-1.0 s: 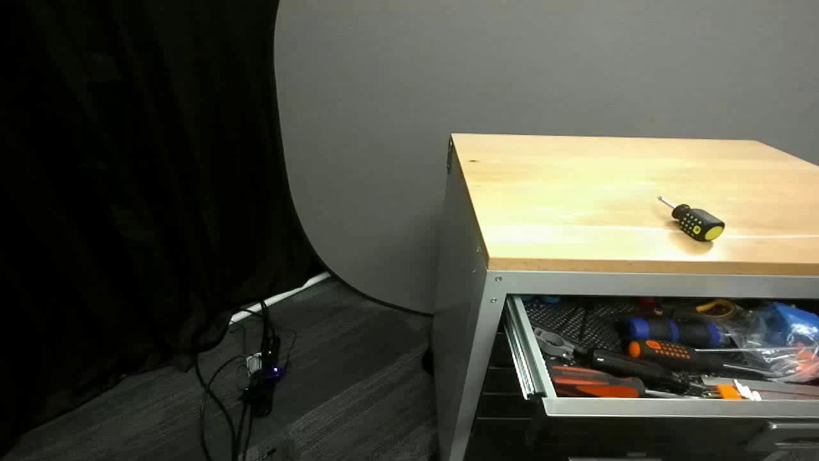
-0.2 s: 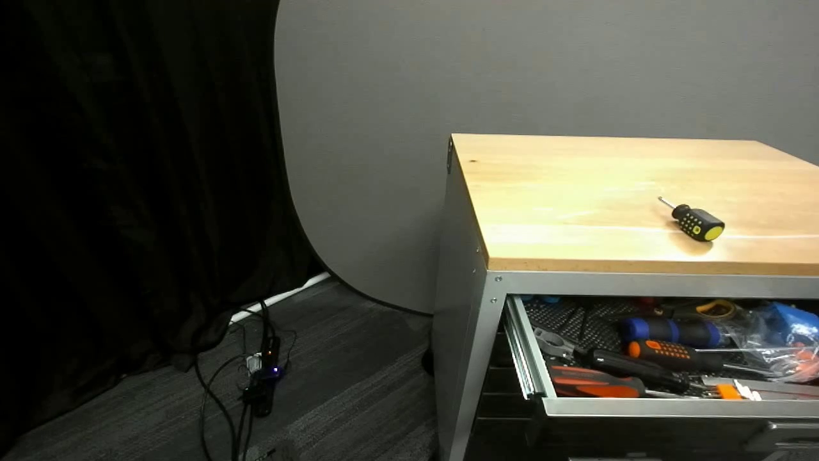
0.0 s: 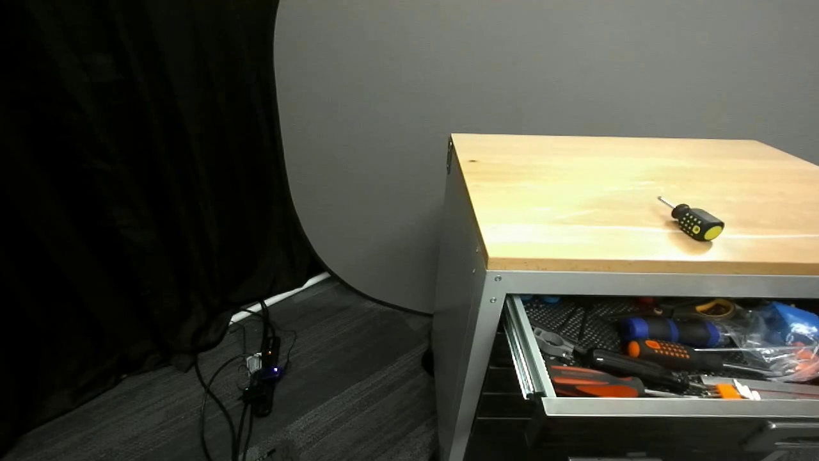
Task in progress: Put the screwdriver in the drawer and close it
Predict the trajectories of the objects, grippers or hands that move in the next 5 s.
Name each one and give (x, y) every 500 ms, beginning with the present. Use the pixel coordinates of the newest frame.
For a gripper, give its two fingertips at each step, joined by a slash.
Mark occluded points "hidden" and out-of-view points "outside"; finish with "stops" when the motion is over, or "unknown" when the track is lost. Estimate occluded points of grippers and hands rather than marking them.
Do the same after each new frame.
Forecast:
black and yellow stubby screwdriver: (695, 222) (695, 222) (695, 222) (695, 222) (695, 222) (697, 224) (709, 228) (748, 240) (808, 270) (794, 315) (768, 361)
gripper: outside outside/(794, 130) (746, 191)/(677, 191) (713, 202)/(654, 209) (708, 222)/(683, 225) (709, 224)/(684, 225) (716, 227)/(690, 226) (767, 241)/(737, 239) outside/(818, 284) outside/(787, 300) outside/(798, 305)

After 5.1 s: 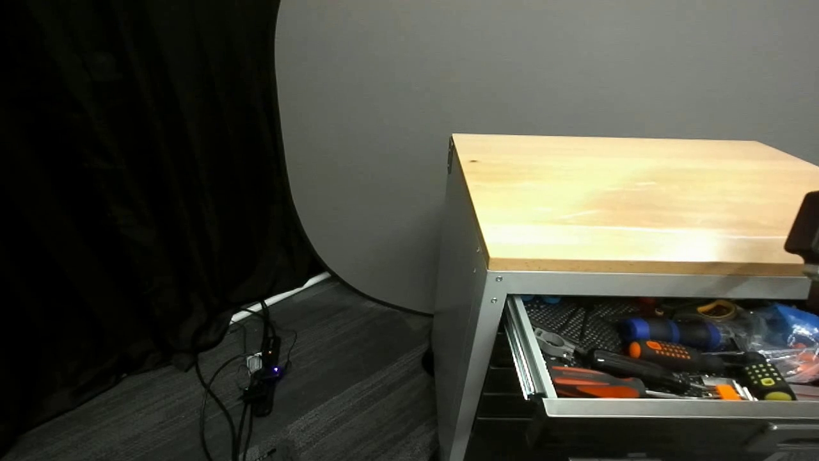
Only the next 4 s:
black and yellow stubby screwdriver: (761, 374) (761, 374) (761, 374) (761, 374) (758, 371) (735, 348) (703, 311) hidden hidden
black metal tool drawer: (691, 371) (691, 371) (691, 371) (691, 371) (690, 369) (682, 352) (672, 329) (669, 322) (666, 315)
gripper: outside outside/(807, 292) outside/(787, 340) outside outside outside (768, 361)/(767, 361) (714, 341)/(712, 340) (768, 342)/(743, 326)

